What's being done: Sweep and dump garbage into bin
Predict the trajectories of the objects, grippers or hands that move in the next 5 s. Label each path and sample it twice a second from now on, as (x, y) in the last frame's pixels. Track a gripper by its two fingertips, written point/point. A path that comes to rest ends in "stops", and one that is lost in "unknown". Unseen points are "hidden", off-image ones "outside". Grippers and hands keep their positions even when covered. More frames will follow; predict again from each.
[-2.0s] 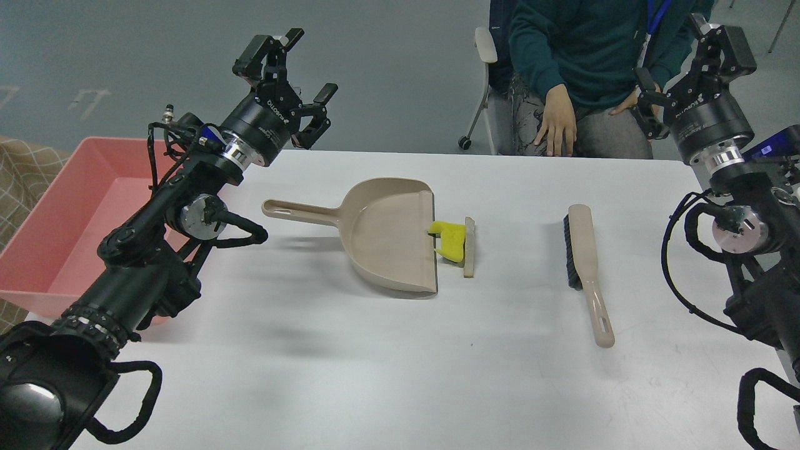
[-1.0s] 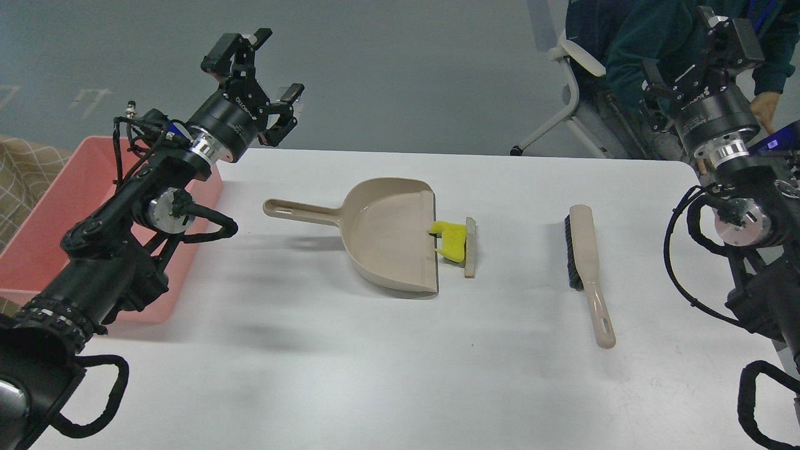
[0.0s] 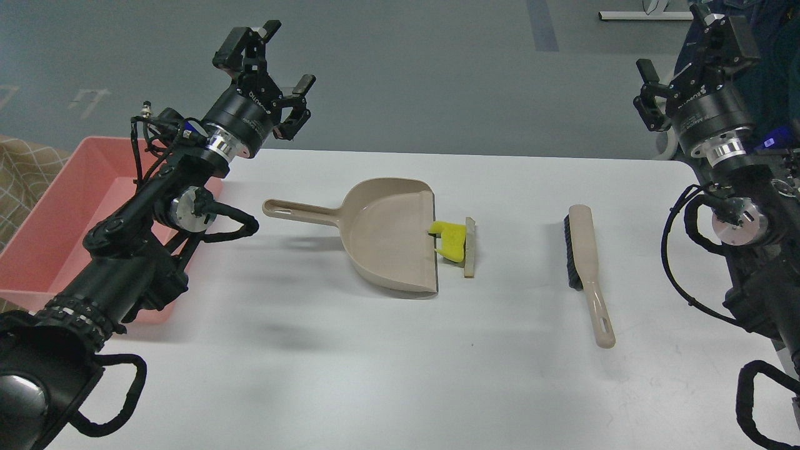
robot's left gripper: (276, 25)/(309, 75) (288, 20)/(320, 73) (286, 17)/(318, 70) (287, 17)/(318, 70) (287, 15)/(318, 68) (288, 11)/(320, 64) (308, 11)/(328, 64) (312, 79)/(304, 110) (352, 166)/(333, 186) (335, 211)/(315, 235) (312, 210)/(296, 240)

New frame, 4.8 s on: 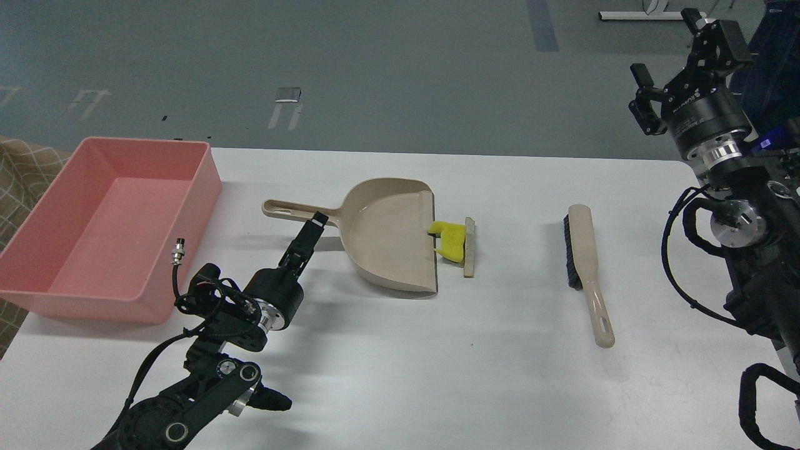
beige dustpan: (378, 231) (378, 231) (378, 231) (378, 231) (379, 229) (380, 224) (385, 213) (391, 213) (399, 220) stops
yellow and green sponge piece: (449, 240) (449, 240) (449, 240) (449, 240) (449, 240) (450, 240) (451, 238) (457, 238) (466, 239) stops
triangular bread slice: (470, 248) (470, 248) (470, 248) (470, 248) (470, 248) (470, 248) (470, 248) (473, 248) (484, 248) stops
robot's left gripper: (323, 217)/(307, 246) (305, 194)/(290, 225) (305, 192)/(293, 221) (298, 189)/(289, 212) (296, 197)/(296, 197) (298, 186)/(298, 186) (301, 173)/(301, 173) (306, 174)/(306, 174) (315, 178)/(315, 178) stops
robot's right gripper: (691, 9)/(640, 60) (690, 11)/(639, 62) (691, 10)/(640, 62) (691, 9)/(640, 60) (692, 7)/(641, 59) (697, 7)/(649, 60) (664, 71)/(669, 116) (664, 223)/(708, 228) (635, 287)/(679, 281) (602, 305)/(641, 302) (594, 309)/(627, 307)

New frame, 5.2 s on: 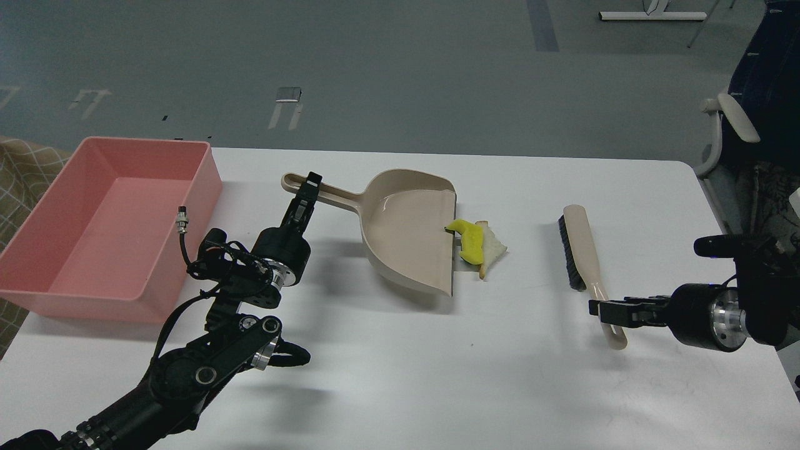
beige dustpan: (398, 225) (396, 224) (397, 224) (396, 224) (391, 226) (387, 233) (382, 240) (381, 241) (382, 242) (381, 235) (362, 180)
beige hand brush: (588, 267) (588, 267) (589, 267) (583, 263) (573, 253) (538, 256) (503, 259) (450, 251) (415, 244) (483, 175) (582, 208)
yellow and green sponge piece: (469, 240) (469, 240) (470, 240) (470, 240) (464, 241) (449, 242) (433, 242) (406, 243) (379, 235) (380, 230) (358, 178)
triangular bread slice: (490, 248) (490, 248) (490, 248) (490, 248) (485, 248) (470, 248) (456, 248) (431, 249) (414, 244) (415, 236) (394, 180)
robot's left gripper: (314, 180)/(314, 180) (313, 180)/(313, 180) (314, 178)/(314, 178) (313, 178)/(313, 178) (306, 185)/(306, 185) (298, 198)/(298, 198) (298, 197)/(298, 197) (298, 196)/(298, 196) (301, 197)/(301, 197) (297, 198)/(297, 198) (270, 162)/(270, 162)
robot's right gripper: (590, 310)/(623, 308) (588, 310)/(619, 309) (594, 315)/(613, 314) (612, 312)/(612, 312) (606, 296)/(606, 296) (569, 304)/(569, 304) (529, 307)/(529, 307) (474, 299)/(474, 299) (440, 294)/(440, 294) (501, 228)/(501, 228) (599, 246)/(599, 246)

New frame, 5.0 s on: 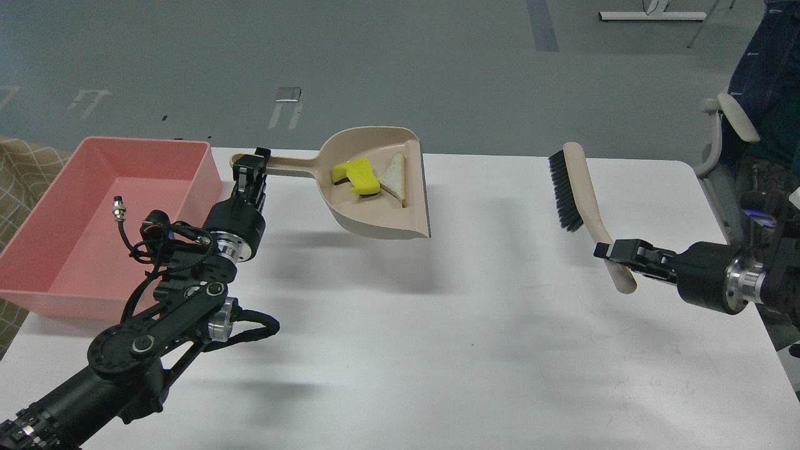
beige dustpan: (361, 179) (290, 134) (117, 154) (43, 167) (5, 166) (4, 150) (15, 49) (218, 67) (304, 138) (365, 212) (367, 226)
beige hand brush: (585, 209) (591, 237) (590, 246) (589, 246) (588, 246) (588, 246) (589, 250) (590, 256) stops
yellow and green sponge piece: (358, 176) (287, 131) (114, 155) (32, 161) (7, 164) (156, 238) (159, 244) stops
triangular bread slice: (394, 179) (329, 135) (159, 146) (82, 159) (43, 163) (108, 230) stops
robot's left gripper: (269, 160)/(269, 160) (156, 101)/(156, 101) outside outside outside outside outside (87, 9)/(87, 9) (253, 103)/(253, 103) (278, 165)/(278, 165) (281, 190)/(281, 190)
robot's right gripper: (600, 248)/(600, 248) (608, 285)/(608, 285) (607, 292)/(607, 292) (605, 292)/(605, 292) (604, 292)/(604, 292) (604, 292)/(604, 292) (605, 297)/(605, 297) stops

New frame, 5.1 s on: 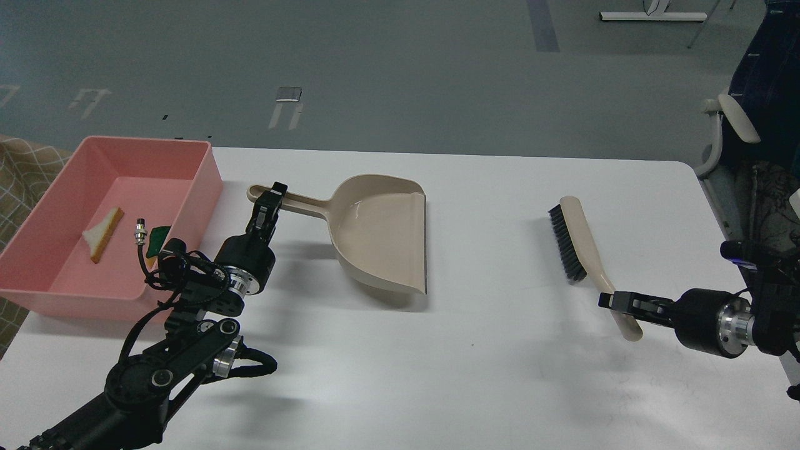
beige dustpan: (368, 229) (364, 227) (364, 234) (367, 242) stops
robot's left gripper: (281, 191)/(281, 191) (277, 190)/(277, 190) (276, 198)/(276, 198) (284, 195)/(278, 216) (295, 217)/(286, 246) (285, 221)/(277, 249) (283, 219)/(274, 248) (274, 235)/(265, 263) (166, 53)/(191, 101) outside/(224, 11) unknown
robot's right gripper: (606, 303)/(606, 303) (605, 304)/(605, 304) (605, 304)/(605, 304) (604, 304)/(604, 304) (604, 304)/(604, 304) (599, 303)/(611, 307) (595, 298)/(625, 309) (645, 282)/(682, 298) (751, 87)/(770, 129) outside unknown

